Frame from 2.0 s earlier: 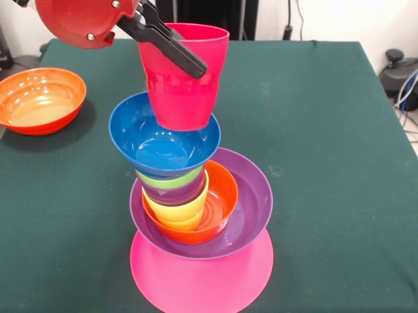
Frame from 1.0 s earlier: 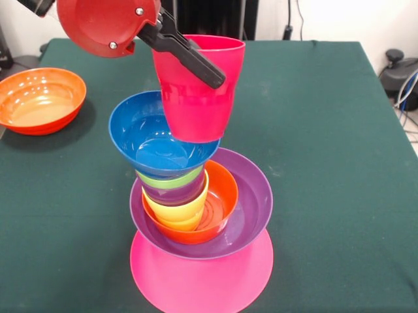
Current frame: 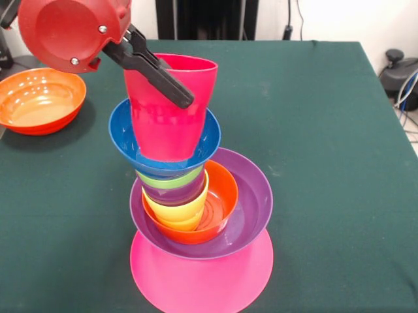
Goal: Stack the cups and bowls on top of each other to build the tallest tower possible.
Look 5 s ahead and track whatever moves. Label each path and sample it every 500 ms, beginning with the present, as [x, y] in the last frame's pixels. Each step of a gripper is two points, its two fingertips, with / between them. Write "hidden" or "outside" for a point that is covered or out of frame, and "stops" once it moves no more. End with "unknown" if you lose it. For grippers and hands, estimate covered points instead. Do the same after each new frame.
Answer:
pink cup: [170, 106] [165, 95] [177, 89] [180, 97] [174, 98] [171, 100] [172, 105] [167, 111] [155, 112] [155, 110] [162, 108]
gripper: [185, 101]/[185, 101] [181, 89]/[181, 89] [193, 83]/[193, 83] [199, 94]/[199, 94] [190, 94]/[190, 94] [186, 94]/[186, 94] [190, 102]/[190, 102] [185, 111]/[185, 111] [169, 113]/[169, 113] [169, 111]/[169, 111] [178, 106]/[178, 106]

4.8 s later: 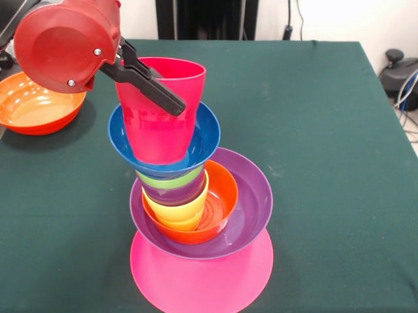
pink cup: [161, 109] [165, 108] [165, 105] [163, 105] [161, 105] [160, 111] [164, 119] [170, 125] [169, 126] [164, 124] [152, 114]
gripper: [176, 107]/[176, 107] [181, 106]/[181, 106] [182, 104]/[182, 104] [180, 104]/[180, 104] [176, 105]/[176, 105] [173, 114]/[173, 114] [183, 124]/[183, 124] [187, 129]/[187, 129] [184, 129]/[184, 129] [180, 127]/[180, 127] [163, 112]/[163, 112]

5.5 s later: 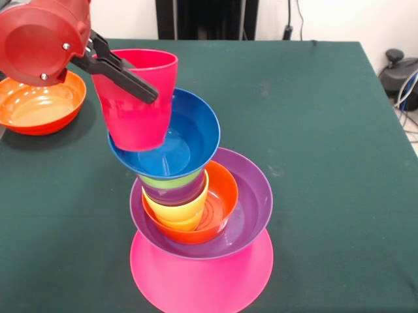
pink cup: [137, 98] [128, 88] [120, 91] [122, 93] [124, 97] [119, 97] [121, 94] [145, 94] [161, 101] [147, 105] [154, 124]
gripper: [150, 97]/[150, 97] [141, 79]/[141, 79] [132, 86]/[132, 86] [132, 87]/[132, 87] [138, 95]/[138, 95] [124, 94]/[124, 94] [130, 89]/[130, 89] [161, 87]/[161, 87] [177, 97]/[177, 97] [160, 104]/[160, 104] [156, 115]/[156, 98]

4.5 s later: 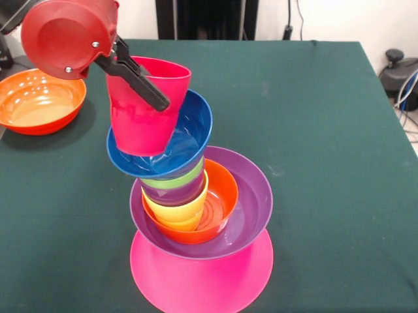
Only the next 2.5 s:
pink cup: [145, 105] [155, 127] stops
gripper: [158, 105]/[158, 105] [157, 116]/[156, 97] [179, 117]/[176, 95] [182, 117]/[179, 94] [166, 90]/[165, 69] [156, 68]/[157, 51]

